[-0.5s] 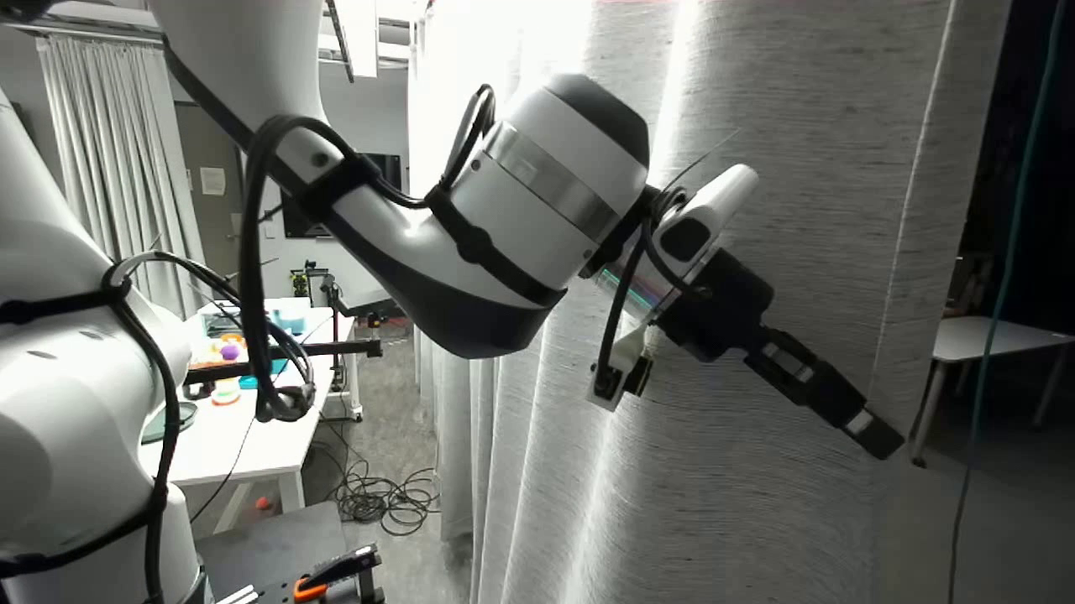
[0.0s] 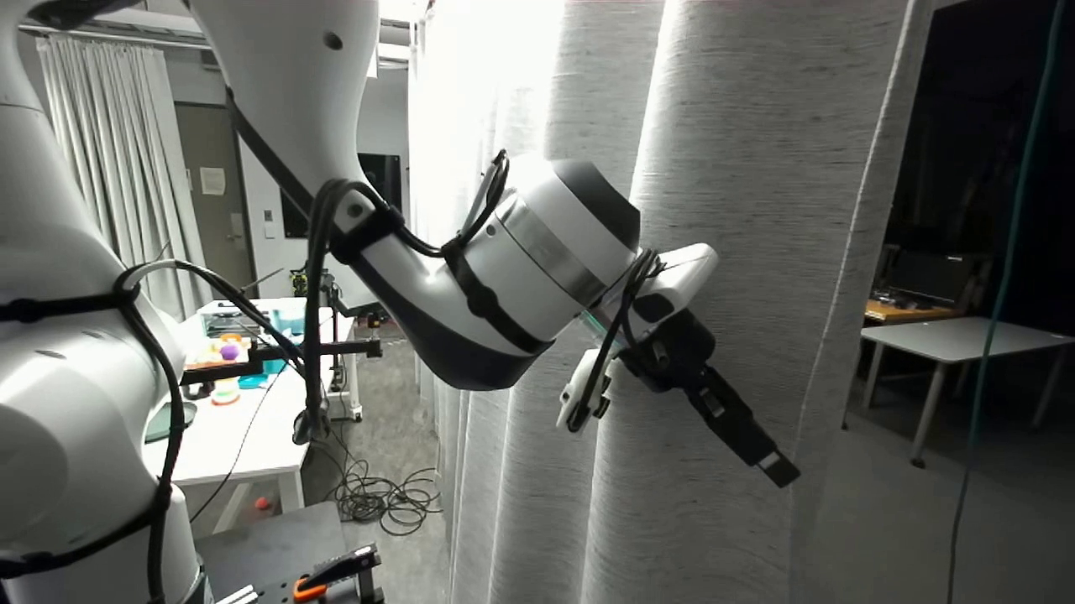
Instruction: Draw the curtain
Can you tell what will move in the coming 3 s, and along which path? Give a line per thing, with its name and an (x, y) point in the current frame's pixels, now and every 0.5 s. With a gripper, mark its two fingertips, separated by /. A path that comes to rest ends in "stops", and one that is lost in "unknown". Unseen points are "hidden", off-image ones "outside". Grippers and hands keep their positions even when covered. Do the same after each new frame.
light grey curtain: (658, 299) (653, 297) (648, 295) (665, 297) (678, 299) (671, 299) (683, 299)
gripper: (787, 476)/(767, 449) (650, 421)/(630, 391) (572, 366)/(558, 341) (567, 346)/(557, 315) (567, 328)/(561, 296) stops

